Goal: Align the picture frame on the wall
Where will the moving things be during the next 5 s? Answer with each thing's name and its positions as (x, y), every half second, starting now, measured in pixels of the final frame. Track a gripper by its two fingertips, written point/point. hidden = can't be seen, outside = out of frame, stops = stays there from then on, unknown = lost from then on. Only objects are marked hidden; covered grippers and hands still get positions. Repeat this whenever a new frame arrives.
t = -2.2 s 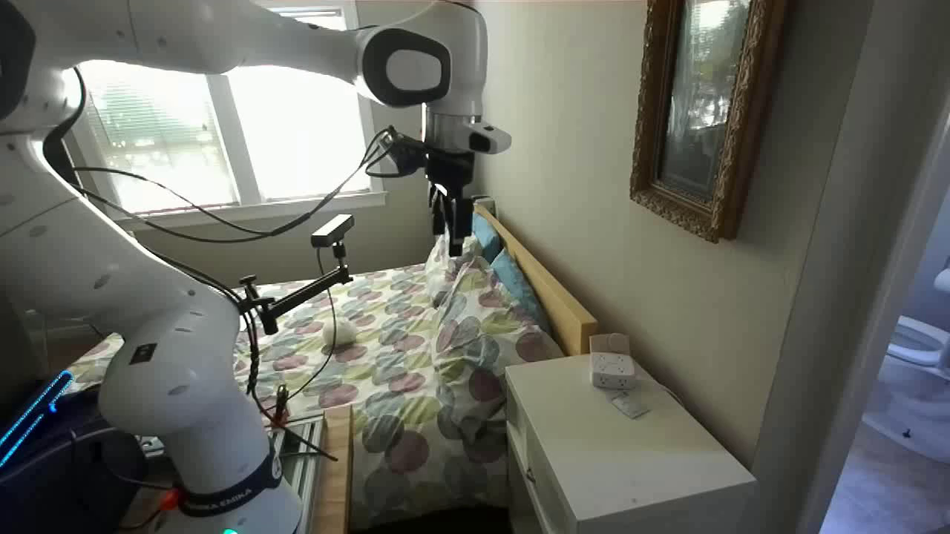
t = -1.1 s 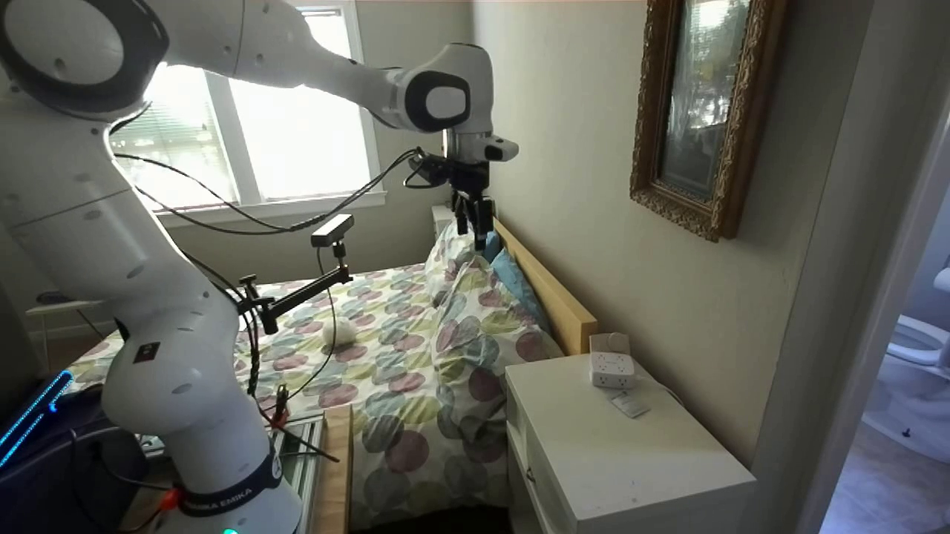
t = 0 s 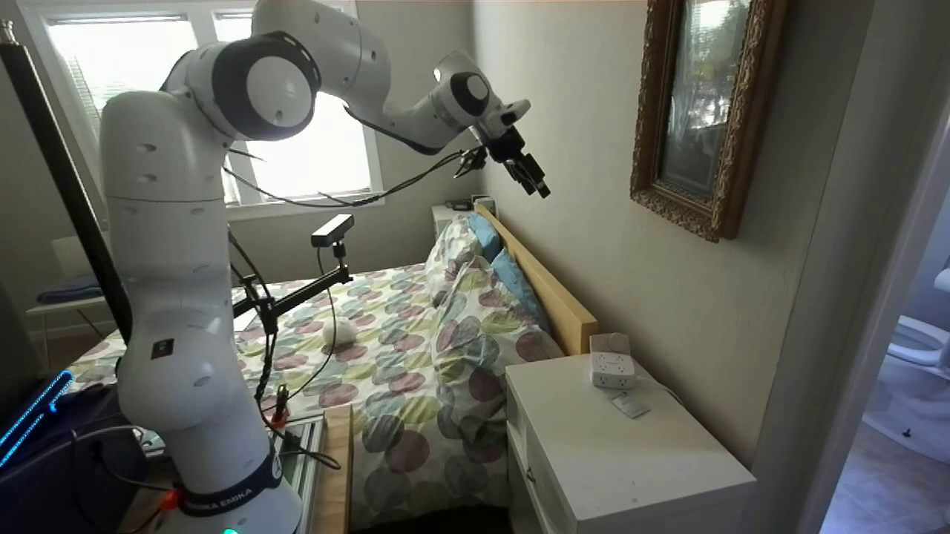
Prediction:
gripper: (547, 195)/(534, 193) (578, 183)/(563, 184) (595, 171)/(582, 172) (612, 166)/(599, 167) (613, 166)/(601, 167) (613, 166)/(601, 167) (616, 161)/(603, 161) (626, 159)/(614, 157) (628, 164)/(620, 157) (630, 168)/(624, 158) (632, 169)/(627, 158)

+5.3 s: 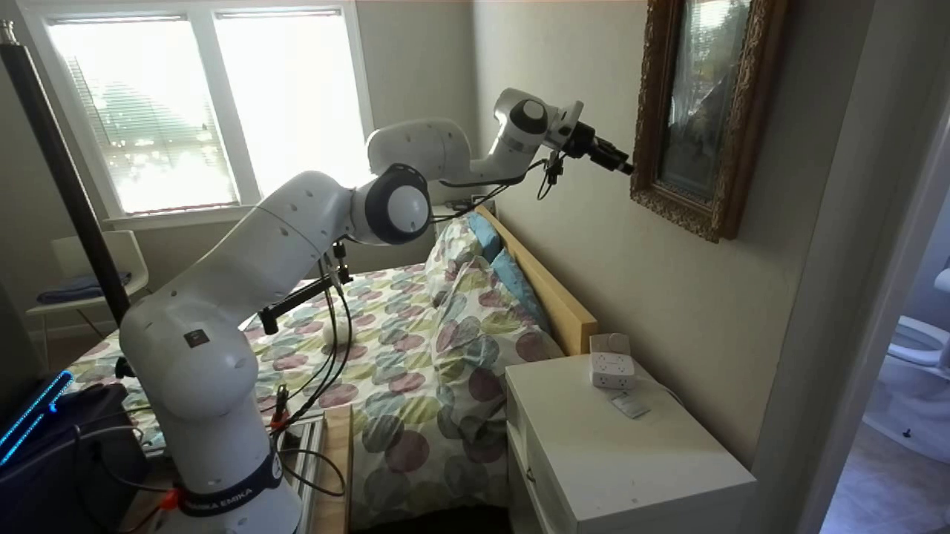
gripper: (633, 169)/(628, 158) (637, 167)/(633, 155) (638, 168)/(635, 155) (640, 168)/(638, 156) (641, 169)/(639, 157) (642, 171)/(641, 159) (640, 167)/(638, 156) (633, 159)/(627, 154) (619, 124)/(610, 127) (605, 74)/(595, 86) (597, 44)/(587, 60)

